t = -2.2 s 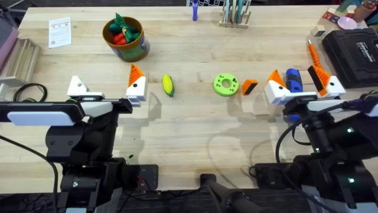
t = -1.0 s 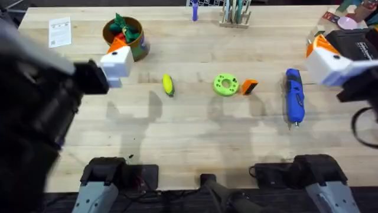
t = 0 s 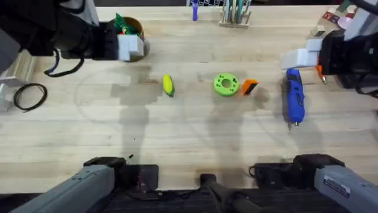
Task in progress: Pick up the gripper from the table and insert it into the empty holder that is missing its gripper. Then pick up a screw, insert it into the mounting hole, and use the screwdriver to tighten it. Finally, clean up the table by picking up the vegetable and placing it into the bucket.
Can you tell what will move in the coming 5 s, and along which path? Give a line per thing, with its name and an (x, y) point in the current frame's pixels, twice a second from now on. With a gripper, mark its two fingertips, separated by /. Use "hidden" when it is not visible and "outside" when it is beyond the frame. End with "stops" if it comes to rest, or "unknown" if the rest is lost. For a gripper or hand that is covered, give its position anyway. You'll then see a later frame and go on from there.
yellow toy corn: (168, 85) (168, 85) (168, 85) (168, 85) (166, 85) (163, 86) (161, 86) stops
left gripper: (94, 52)/(137, 52) (117, 68)/(157, 66) (139, 84)/(177, 80) (141, 87)/(178, 84) (147, 86)/(174, 85) (150, 77)/(169, 78) (149, 65)/(166, 66) (147, 54)/(162, 55) (133, 54)/(172, 51) (113, 53)/(170, 46) (81, 60)/(154, 56)

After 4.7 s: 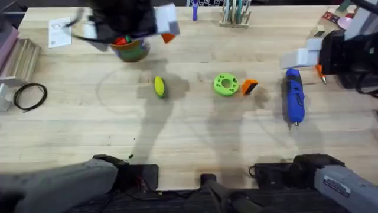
left gripper: (103, 51)/(166, 43) (66, 66)/(146, 64) (54, 54)/(132, 54) (43, 43)/(117, 43) (62, 47)/(132, 49) (81, 52)/(147, 56) (86, 57)/(151, 63) (100, 60)/(163, 73) (116, 66)/(172, 87) (133, 75)/(181, 103) (149, 83)/(190, 119)

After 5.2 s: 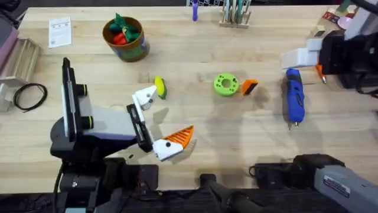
right gripper: (284, 64)/(318, 66) (284, 64)/(318, 66) (284, 64)/(318, 66) (284, 64)/(318, 66) (284, 63)/(318, 66) (263, 76)/(296, 75) (246, 85)/(280, 81) (243, 85)/(278, 81) (244, 83)/(275, 81) (245, 83)/(267, 83) (245, 83)/(259, 85)

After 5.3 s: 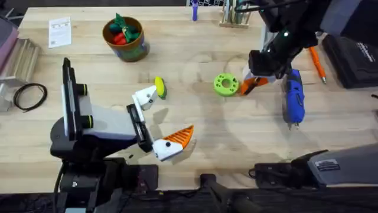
orange gripper finger piece: (248, 86) (248, 76) (248, 65) (229, 63) (196, 67) (188, 66) (186, 65) (184, 67) (179, 81) (174, 98) (171, 102)
right gripper: (246, 83)/(255, 86) (247, 72)/(254, 77) (249, 61)/(253, 68) (231, 59)/(234, 66) (200, 64)/(204, 71) (193, 63)/(197, 71) (191, 62)/(196, 69) (190, 64)/(194, 71) (184, 77)/(189, 84) (178, 93)/(184, 100) (175, 98)/(181, 104)

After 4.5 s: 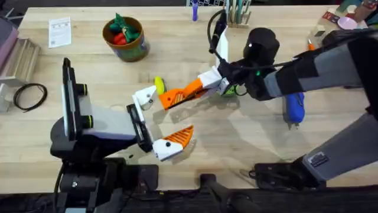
orange gripper finger piece: (174, 98) (171, 102) (169, 101) (167, 100) (166, 99) (165, 100) (163, 99) (160, 97) (157, 95) (154, 94) (153, 93)
left gripper: (156, 86)/(193, 125) (156, 86)/(193, 125) (156, 86)/(193, 125) (156, 86)/(193, 125) (156, 86)/(193, 125) (156, 86)/(193, 125) (155, 86)/(192, 123) (153, 85)/(192, 121) (152, 84)/(191, 120) stops
right gripper: (178, 93)/(184, 100) (175, 98)/(181, 104) (174, 96)/(179, 103) (172, 95)/(178, 102) (172, 95)/(177, 101) (170, 95)/(176, 102) (167, 93)/(173, 101) (165, 91)/(170, 98) (161, 89)/(166, 96) (158, 88)/(163, 96) (157, 87)/(162, 95)

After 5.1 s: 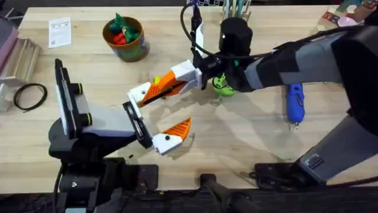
left gripper: (151, 83)/(190, 117) (151, 83)/(190, 117) (151, 83)/(190, 117) (155, 85)/(191, 118) (165, 89)/(192, 120) (175, 93)/(193, 122) stops
right gripper: (157, 87)/(162, 95) (157, 87)/(162, 95) (157, 87)/(162, 95) (165, 80)/(172, 88) (187, 62)/(198, 71) (209, 45)/(224, 54) (246, 62)/(270, 63) (244, 63)/(275, 62) (237, 69)/(264, 69) (230, 75)/(253, 76) (228, 75)/(247, 79)

